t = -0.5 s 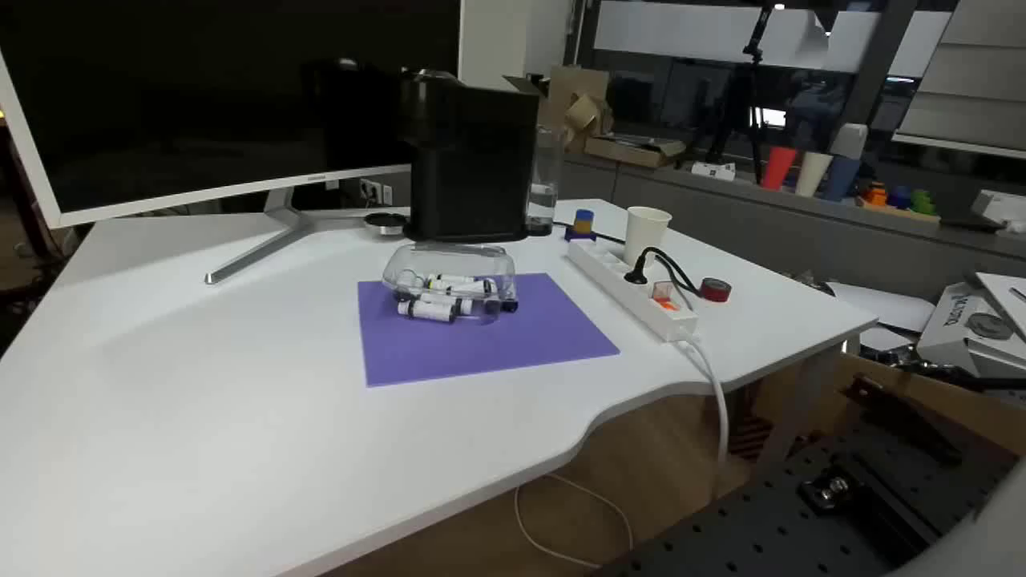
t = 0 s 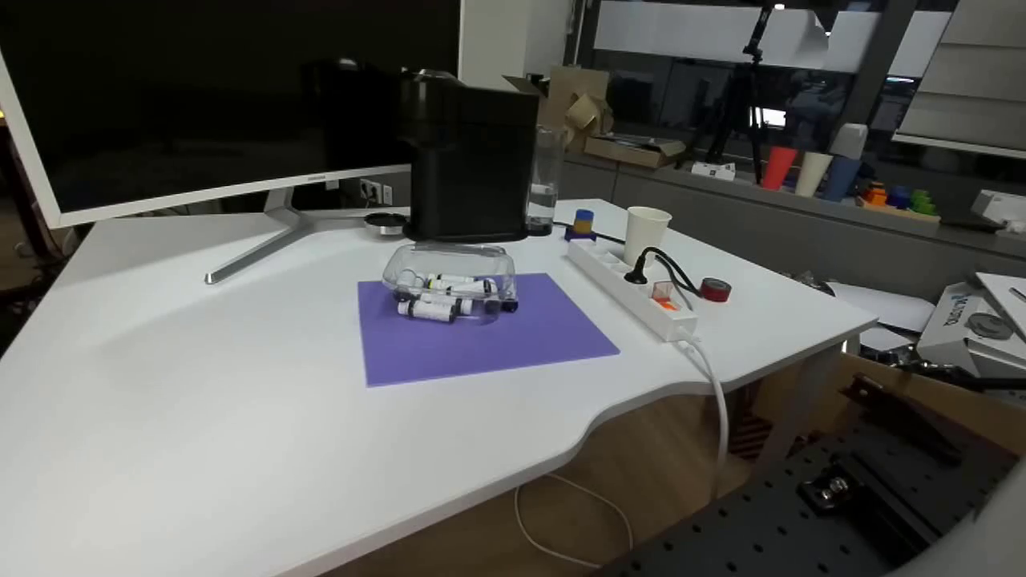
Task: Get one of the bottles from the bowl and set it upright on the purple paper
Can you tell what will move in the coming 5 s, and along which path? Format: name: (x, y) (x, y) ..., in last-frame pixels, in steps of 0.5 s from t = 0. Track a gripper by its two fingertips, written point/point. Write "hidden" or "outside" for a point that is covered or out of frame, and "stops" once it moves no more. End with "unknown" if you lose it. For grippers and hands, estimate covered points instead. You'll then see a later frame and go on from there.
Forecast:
black robot gripper: outside outside (600, 69)/(640, 86) (518, 170)/(546, 184) (514, 195)/(537, 201) (485, 236)/(500, 229) (464, 267)/(473, 253) (456, 285)/(463, 271) (459, 290)/(463, 280) (466, 287)/(470, 277) (481, 284)/(486, 275)

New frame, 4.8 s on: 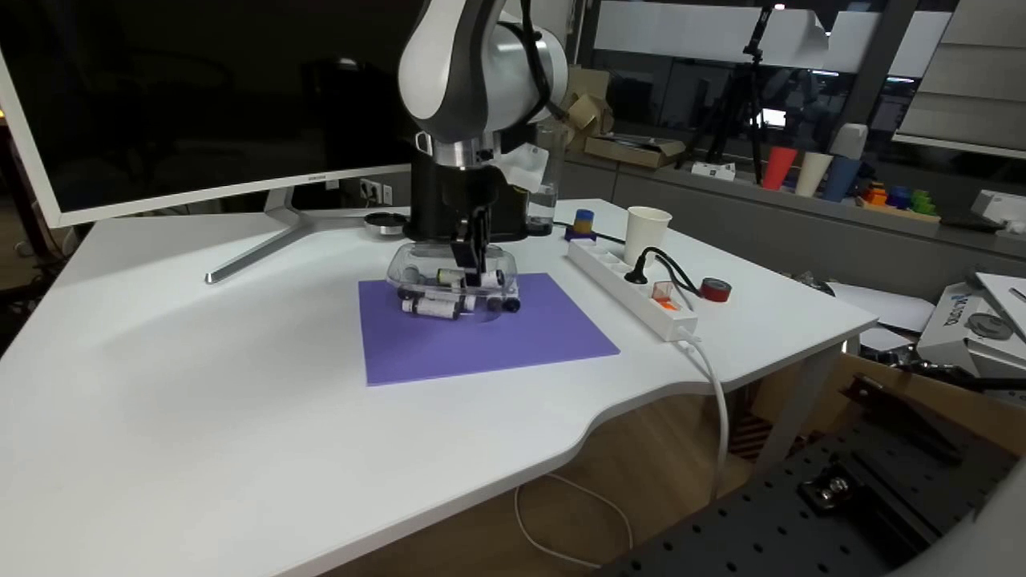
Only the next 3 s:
small white-labeled bottle: (479, 279) (495, 281) (511, 282) (525, 286) (531, 297) stops
black robot gripper: (473, 285)/(478, 276) (492, 282)/(499, 275) (512, 280)/(521, 273) (530, 279)/(541, 274) (541, 282)/(553, 279) (545, 272)/(563, 264) (548, 261)/(574, 250)

